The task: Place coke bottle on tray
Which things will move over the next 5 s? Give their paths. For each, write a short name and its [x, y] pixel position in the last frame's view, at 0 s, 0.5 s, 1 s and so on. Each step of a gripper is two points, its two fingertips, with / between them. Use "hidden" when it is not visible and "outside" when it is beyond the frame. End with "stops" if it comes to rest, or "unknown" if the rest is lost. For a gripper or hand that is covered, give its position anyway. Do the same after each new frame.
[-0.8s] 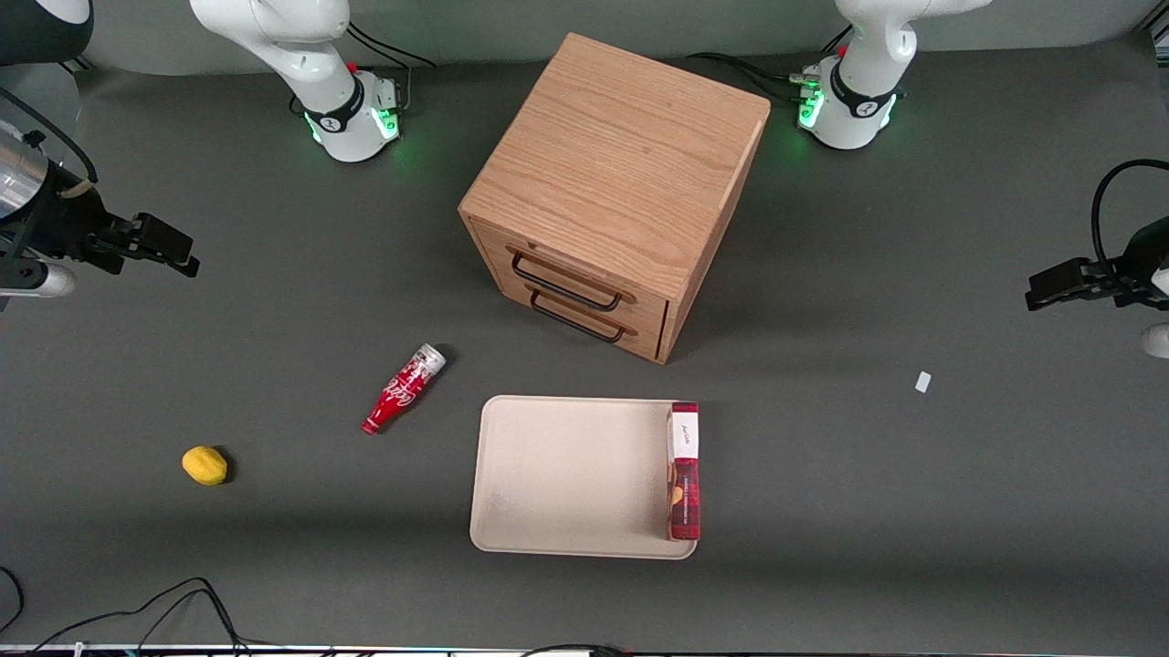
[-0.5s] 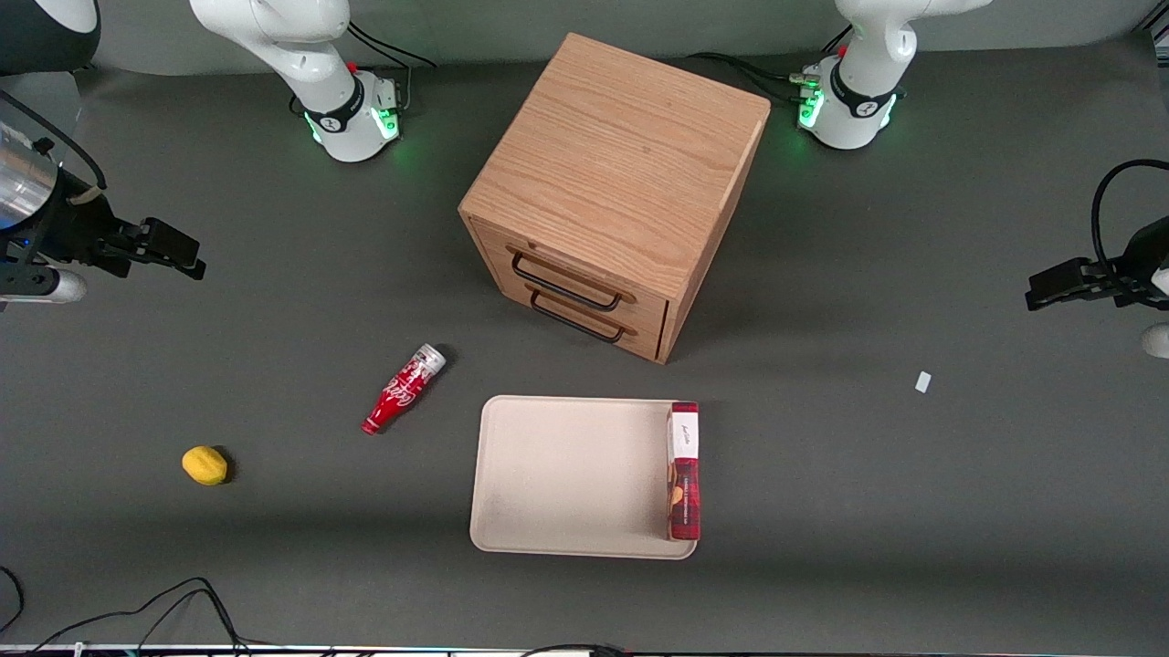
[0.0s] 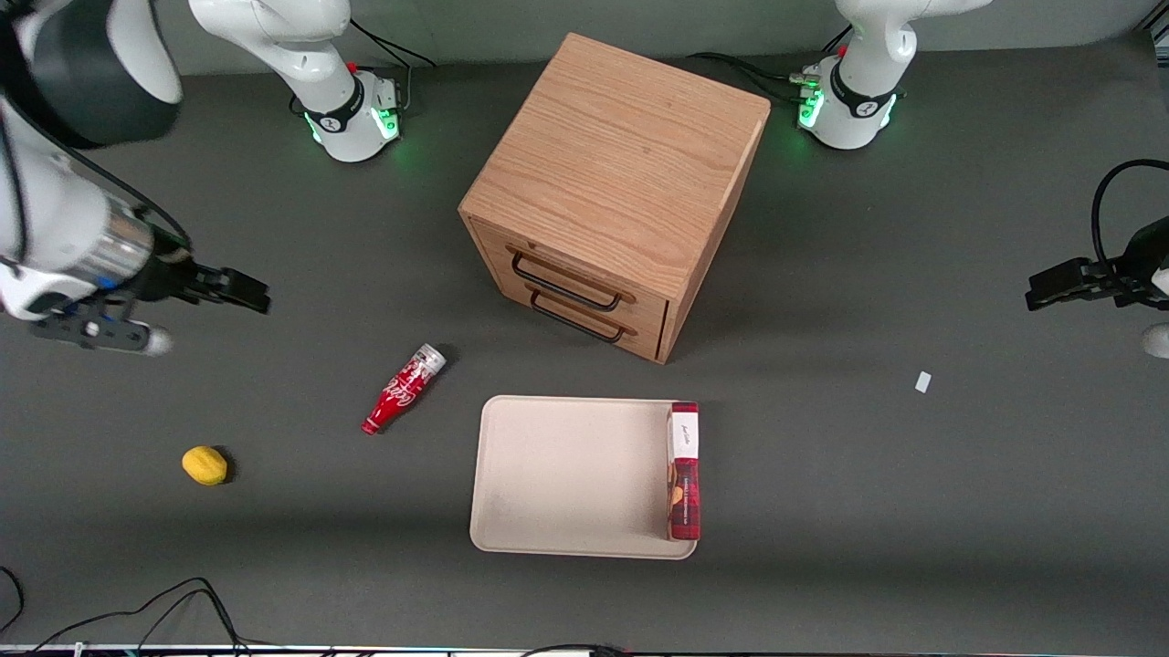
red coke bottle: [404, 387] [404, 387] [404, 387] [404, 387] [394, 396] [384, 405] [416, 430] [448, 456] [480, 473] [503, 475] [503, 482]
gripper: [204, 298]/[266, 307] [308, 357]/[356, 380] [377, 367]/[416, 393] [387, 371]/[423, 396] [397, 380]/[419, 396] [378, 396]/[401, 412] [365, 419]/[395, 430] [416, 448]/[450, 447] [480, 470]/[509, 466] [495, 475]/[522, 470] [491, 483]/[521, 479]

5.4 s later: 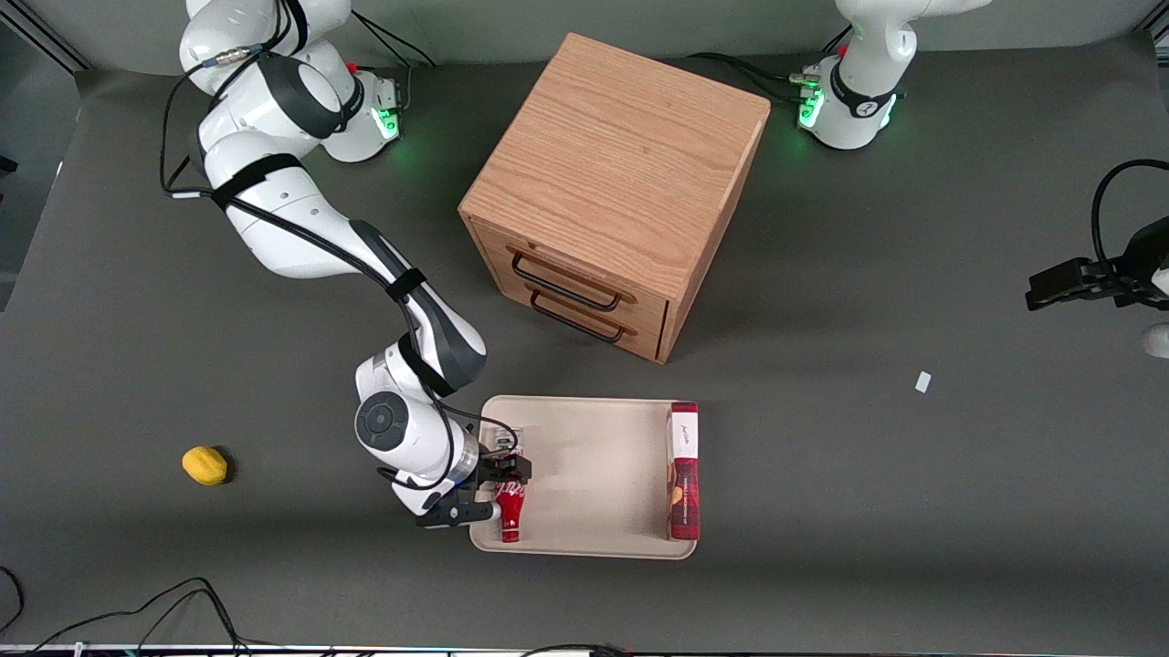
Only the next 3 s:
gripper: [480, 485]/[524, 480] [477, 489]/[524, 484] [451, 498]/[501, 494] [339, 481]/[394, 480] [236, 369]/[296, 376] [167, 278]/[229, 281] [159, 246]/[224, 245]

